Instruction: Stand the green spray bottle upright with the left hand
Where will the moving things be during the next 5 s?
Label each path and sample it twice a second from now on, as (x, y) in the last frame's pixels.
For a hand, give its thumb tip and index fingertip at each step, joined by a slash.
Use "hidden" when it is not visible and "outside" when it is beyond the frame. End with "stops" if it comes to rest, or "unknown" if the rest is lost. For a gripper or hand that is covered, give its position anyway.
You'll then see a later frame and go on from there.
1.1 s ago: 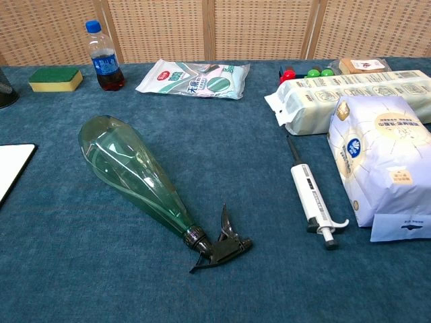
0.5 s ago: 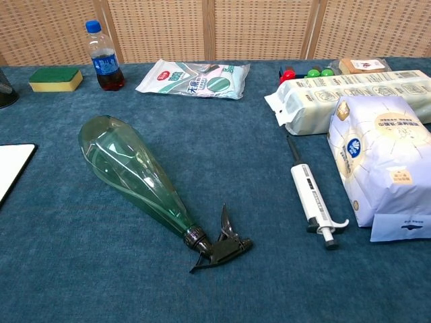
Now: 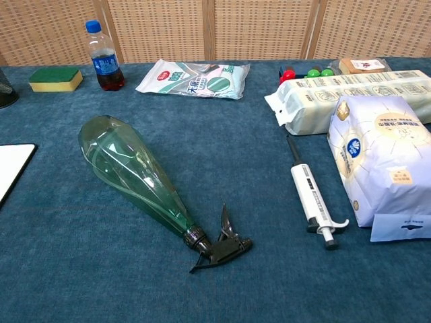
green spray bottle: (152, 186) (152, 186) (152, 186) (152, 186) (152, 186) (147, 184) (130, 147) (95, 100) (67, 77) (74, 82) (86, 95)
silver five-fingered robot hand: outside (46, 163)/(98, 118) (102, 197)/(168, 160) (136, 221)/(197, 191) (150, 227)/(197, 202) (156, 222)/(184, 201) (151, 168)/(169, 139) (110, 86)/(120, 56) (65, 30)/(65, 5) (63, 33)/(53, 8) (76, 51)/(67, 20)

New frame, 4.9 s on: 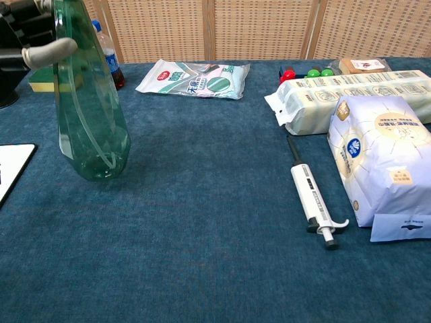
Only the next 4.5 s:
green spray bottle: (86, 91) (88, 110) (75, 118) (68, 120) (64, 124) stops
silver five-fingered robot hand: (76, 45)/(67, 15) (75, 74)/(65, 38) (60, 85)/(42, 47) (46, 83)/(30, 53) (36, 78)/(21, 58) (4, 83)/(11, 59) (0, 92)/(6, 63) outside outside outside

